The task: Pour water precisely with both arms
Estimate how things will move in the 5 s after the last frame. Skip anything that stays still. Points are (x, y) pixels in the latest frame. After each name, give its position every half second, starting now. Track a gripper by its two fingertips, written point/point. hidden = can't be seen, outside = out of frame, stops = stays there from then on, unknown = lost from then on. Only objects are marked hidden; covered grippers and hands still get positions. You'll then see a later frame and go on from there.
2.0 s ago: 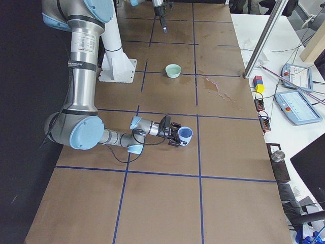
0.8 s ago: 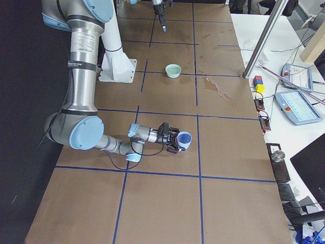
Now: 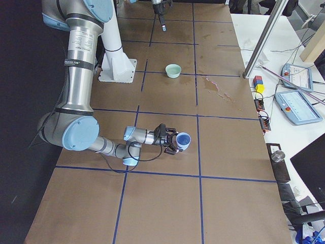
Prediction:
robot's left gripper: (163, 31)/(164, 33) (163, 31)/(164, 33) (163, 31)/(164, 34) (162, 32)/(163, 35) (159, 39)/(159, 43) (159, 47)/(160, 51) (163, 53)/(163, 57) (168, 57)/(169, 63) (171, 62)/(173, 68) (170, 64)/(172, 69) (170, 65)/(171, 70)
robot's right gripper: (183, 136)/(183, 150) (180, 134)/(181, 148) (172, 137)/(174, 151) (164, 143)/(166, 157) (163, 149)/(166, 164) (167, 154)/(170, 169) (170, 155)/(173, 171) (176, 156)/(180, 173) (177, 161)/(184, 177) (177, 158)/(185, 174) (169, 149)/(178, 165)

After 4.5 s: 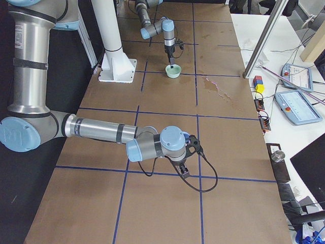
pale green bowl: (173, 71) (174, 70) (174, 69) (175, 68) (175, 60) (176, 52) (176, 42) (176, 32) (175, 28) stops
robot's left gripper: (170, 64)/(172, 69) (169, 65)/(171, 70) (169, 68)/(169, 70) (173, 66)/(173, 66) (174, 58)/(175, 59) (175, 50)/(175, 50) (175, 40)/(175, 40) (175, 30)/(175, 30) (175, 27)/(175, 27) stops
robot's right gripper: (176, 157)/(185, 173) (169, 148)/(177, 165) (167, 148)/(176, 164) (167, 148)/(176, 164) (167, 148)/(176, 165) (167, 148)/(176, 164) (171, 144)/(180, 160) (173, 140)/(182, 156) stops

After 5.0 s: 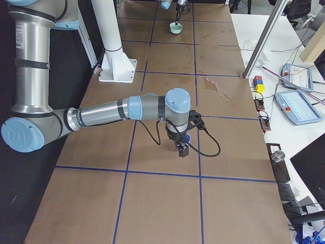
robot's left gripper: (176, 27)/(175, 27) (176, 26)/(176, 26) (181, 18)/(181, 20) (184, 8)/(183, 11) outside/(181, 2) outside outside outside stops
robot's right gripper: (172, 140)/(181, 155) (172, 139)/(182, 154) (172, 139)/(182, 155) (172, 139)/(178, 155) (169, 142)/(172, 159) (167, 142)/(170, 160) (165, 143)/(168, 160) stops

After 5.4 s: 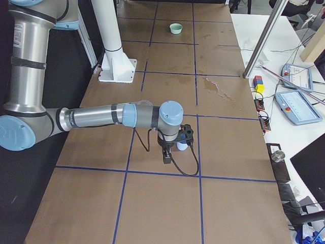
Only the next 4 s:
robot's right gripper: (163, 144)/(166, 161) (163, 143)/(166, 161) (163, 144)/(165, 161) (159, 144)/(161, 162) (158, 144)/(160, 161) (158, 143)/(160, 160) (158, 143)/(160, 160) stops

